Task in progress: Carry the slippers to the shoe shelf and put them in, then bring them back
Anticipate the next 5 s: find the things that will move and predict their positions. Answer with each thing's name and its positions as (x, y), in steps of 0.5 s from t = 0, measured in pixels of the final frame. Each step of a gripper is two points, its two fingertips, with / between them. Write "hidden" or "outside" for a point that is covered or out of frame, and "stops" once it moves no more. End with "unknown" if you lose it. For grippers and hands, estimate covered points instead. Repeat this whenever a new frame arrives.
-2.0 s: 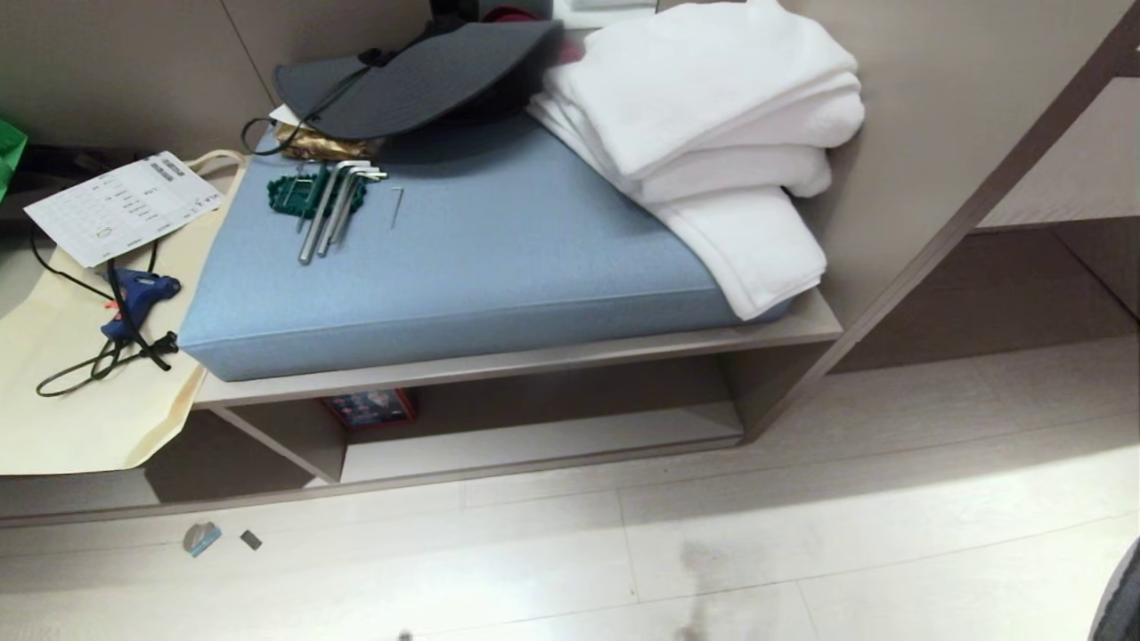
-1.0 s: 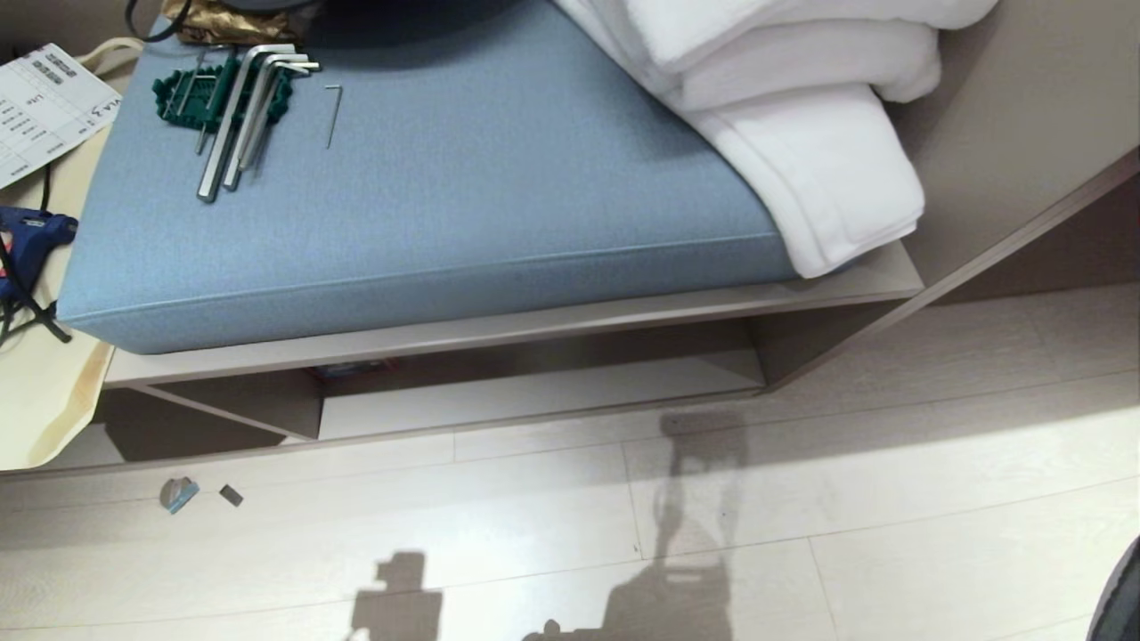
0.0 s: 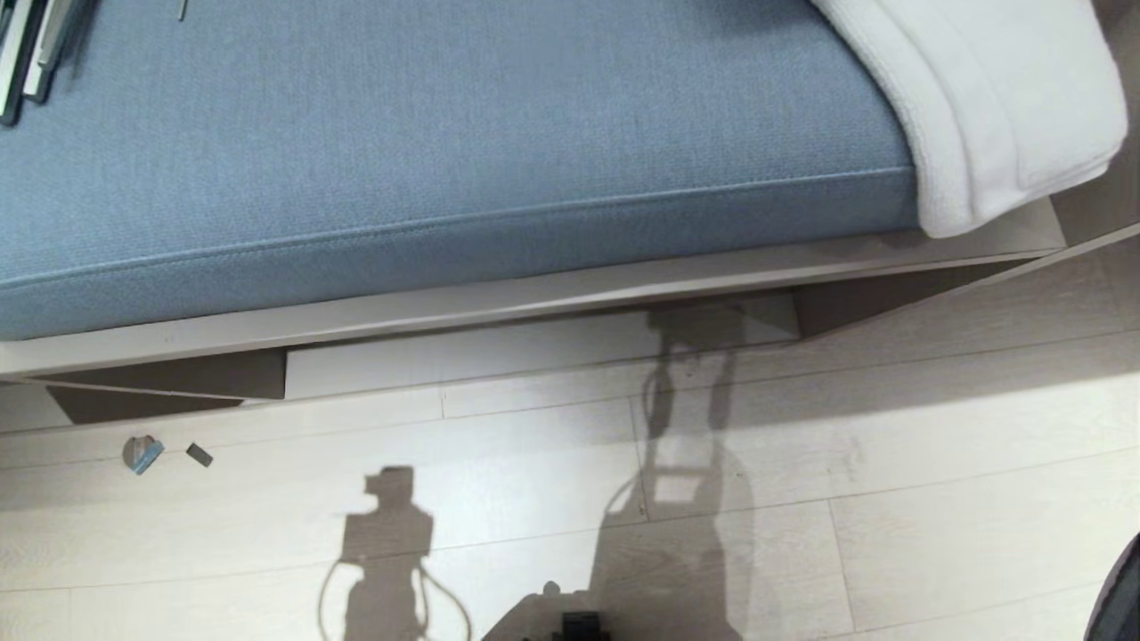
dark grey slipper: (1120, 604) (1120, 603) (1119, 602) (1118, 602) (1117, 602) (1117, 602) (1118, 602) (1126, 605) (1110, 554) (1044, 425) (980, 313)
dark grey slipper: hidden hidden hidden hidden hidden hidden hidden hidden hidden (1096, 394) (1044, 294)
robot's right gripper: outside outside outside outside outside outside outside outside outside (1007, 341)/(1011, 339) (967, 284)/(970, 282)

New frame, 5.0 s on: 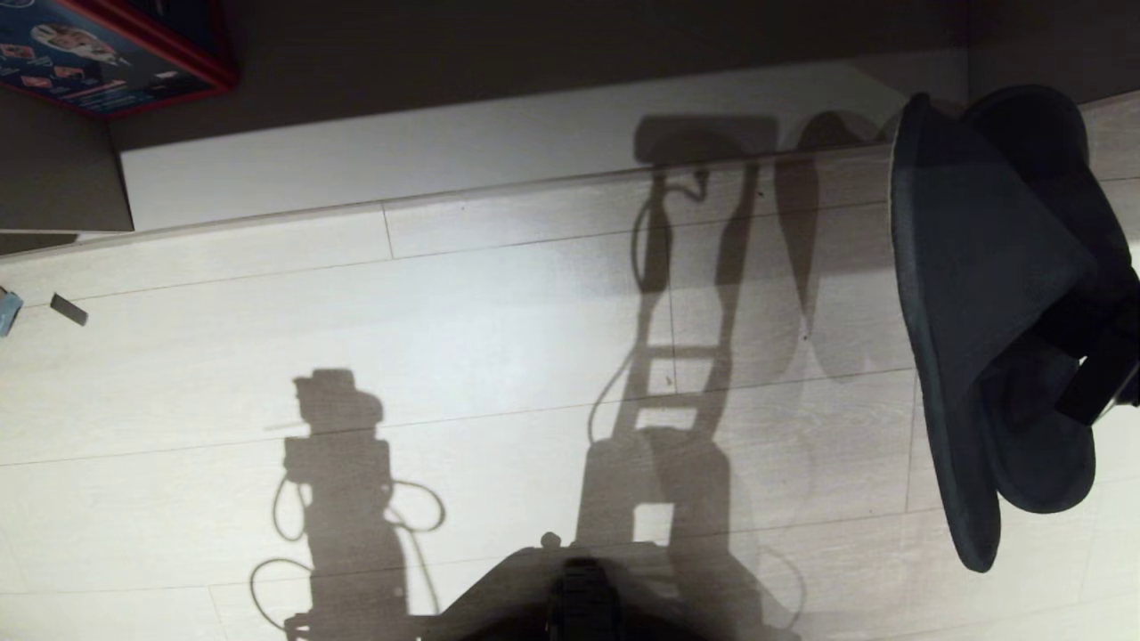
dark grey slipper: (980, 313) (922, 215) (877, 144) (836, 79) (801, 63) (773, 53) stops
dark grey slipper: (1044, 294) (987, 197) (942, 128) (899, 66) (883, 50) (880, 37) (897, 40) (904, 48) stops
robot's right gripper: (967, 284)/(970, 282) (925, 197)/(929, 196) (881, 117)/(885, 117) (868, 25)/(872, 25) outside outside outside (781, 31)/(867, 9) (793, 28)/(890, 3) (792, 109)/(887, 81) (848, 156)/(941, 126)

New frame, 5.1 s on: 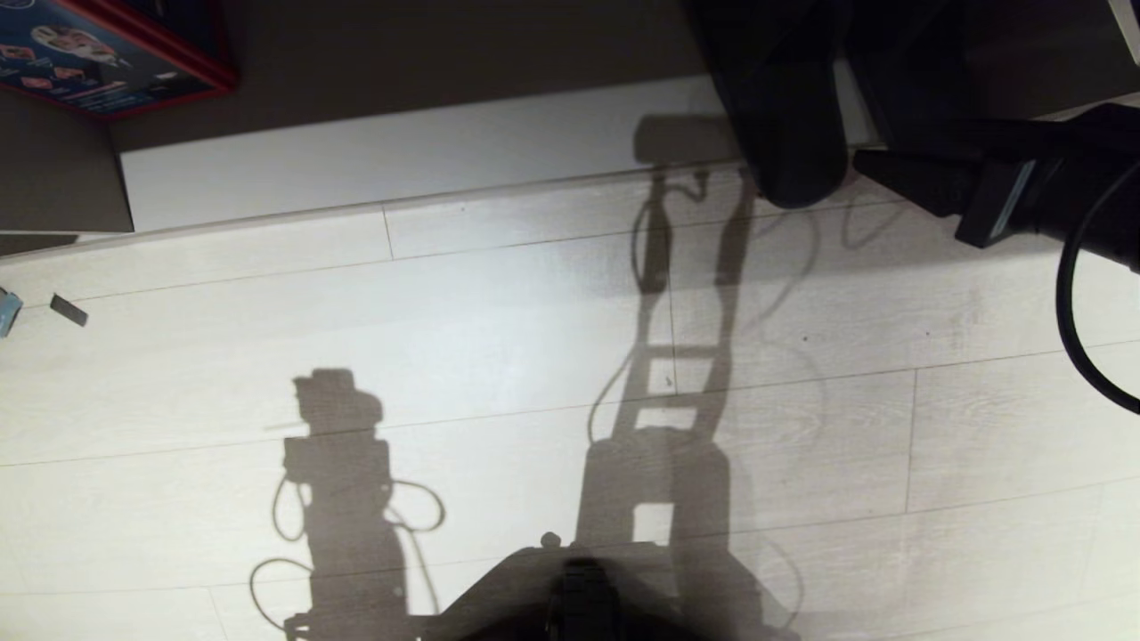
robot's right gripper: (863, 161)/(946, 134) (1053, 223)/(1056, 222) outside outside outside outside outside (1086, 295)/(1090, 295) (930, 130)/(936, 128) (883, 130)/(947, 111) (851, 75)/(945, 45)

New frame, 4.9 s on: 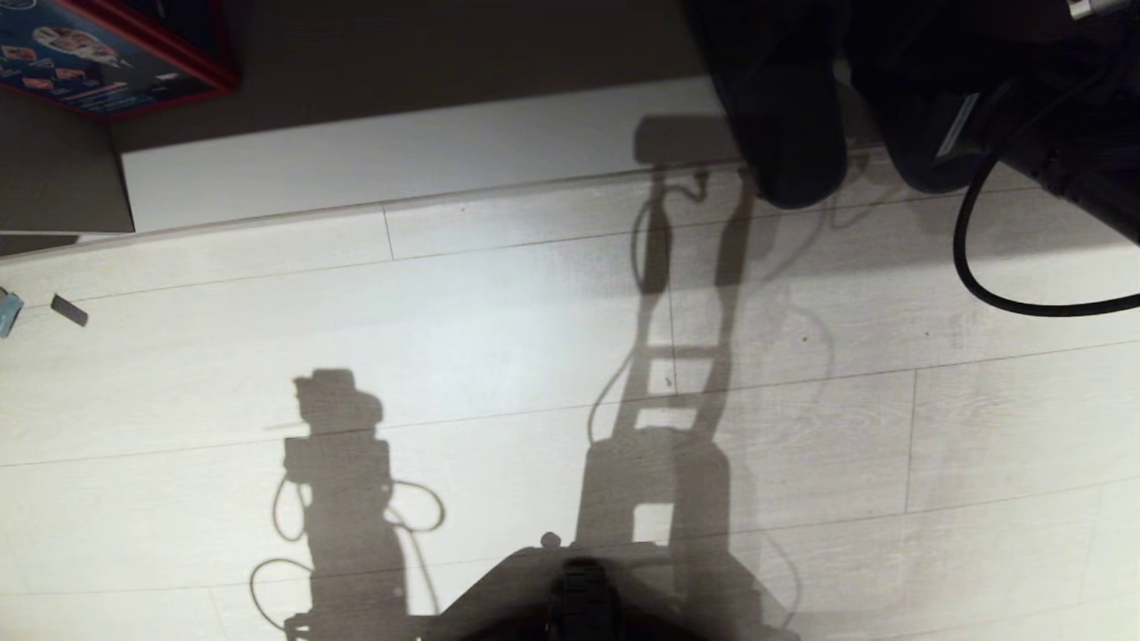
dark grey slipper: (769, 59) (769, 59) (767, 59) (768, 55) (792, 48) (827, 58) (896, 115) (992, 203) (1071, 269) hidden hidden
dark grey slipper: (901, 53) (901, 53) (897, 51) (880, 46) (890, 40) (930, 46) (997, 99) (1064, 182) (1111, 244) hidden hidden
robot's right gripper: (860, 77)/(952, 48) (820, 44)/(924, 12) (801, 4)/outside outside outside outside (911, 67)/(916, 67) (975, 162)/(980, 163) (1052, 261)/(1057, 262) outside outside

